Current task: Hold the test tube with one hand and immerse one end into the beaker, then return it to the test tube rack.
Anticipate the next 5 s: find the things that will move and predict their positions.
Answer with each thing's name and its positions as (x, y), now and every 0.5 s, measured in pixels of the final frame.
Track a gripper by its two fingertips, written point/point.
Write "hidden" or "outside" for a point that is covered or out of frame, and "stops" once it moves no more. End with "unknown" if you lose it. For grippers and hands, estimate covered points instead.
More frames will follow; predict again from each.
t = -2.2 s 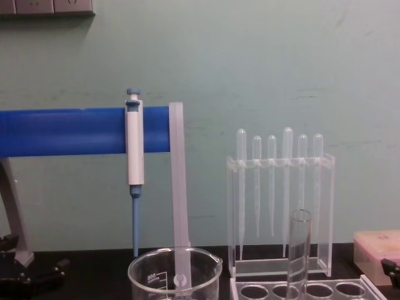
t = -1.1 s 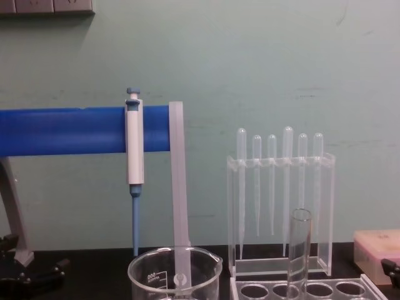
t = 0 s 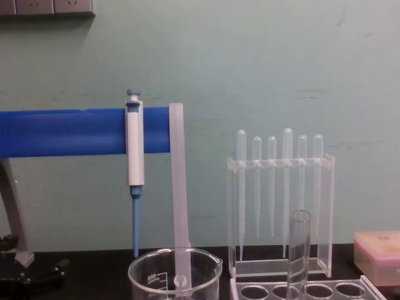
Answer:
glass test tube: (297, 288) (297, 288) (297, 288) (297, 288) (297, 288) (299, 272) (302, 237) (301, 209) (301, 208) (303, 213) (303, 214)
robot's right gripper: outside (287, 296)/(332, 244) (257, 266)/(308, 219) (279, 257)/(324, 220) (282, 252)/(302, 235) (294, 239)/(306, 229) (301, 195)/(314, 188) (301, 159)/(313, 154) (300, 157)/(311, 153) (300, 164)/(311, 159) (300, 165)/(310, 160)

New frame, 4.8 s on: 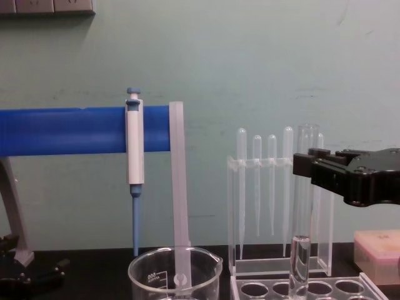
glass test tube: (303, 214) (303, 214) (260, 180) (200, 164) (178, 199) (175, 236) (178, 258) (180, 263) stops
robot's right gripper: (300, 165)/(310, 160) (300, 165)/(310, 160) (260, 120)/(272, 117) (184, 110)/(197, 106) (171, 151)/(183, 146) (169, 195)/(181, 189) (170, 218)/(182, 211) (174, 221)/(186, 214) stops

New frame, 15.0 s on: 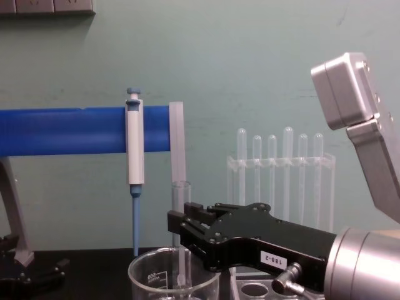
glass test tube: (181, 264) (181, 264) (181, 264) (181, 264) (181, 264) (181, 264) (181, 264) (181, 264) (181, 260) (180, 212) (179, 153)
robot's right gripper: (175, 221)/(186, 214) (175, 220)/(186, 213) (175, 220)/(186, 214) (175, 221)/(186, 214) (175, 220)/(186, 214) (175, 221)/(186, 214) (175, 220)/(186, 213) (175, 220)/(186, 213) (174, 219)/(186, 212) (173, 159)/(185, 153) (175, 104)/(187, 99)

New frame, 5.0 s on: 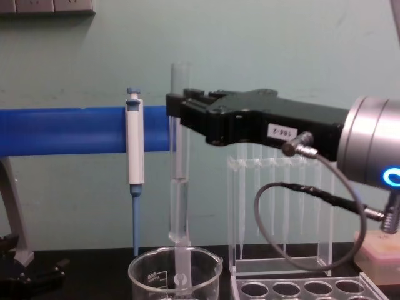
glass test tube: (179, 153) (249, 143) (304, 187) (303, 221) (298, 241) (296, 256) (300, 273) (299, 277) (291, 286) stops
robot's right gripper: (175, 104)/(187, 99) (252, 96)/(263, 91) (303, 142)/(314, 136) (299, 175)/(310, 169) (294, 197)/(305, 191) (291, 213)/(302, 207) (294, 232)/(305, 225) (289, 234)/(308, 222) (310, 146)/(356, 127) (394, 195)/outside outside

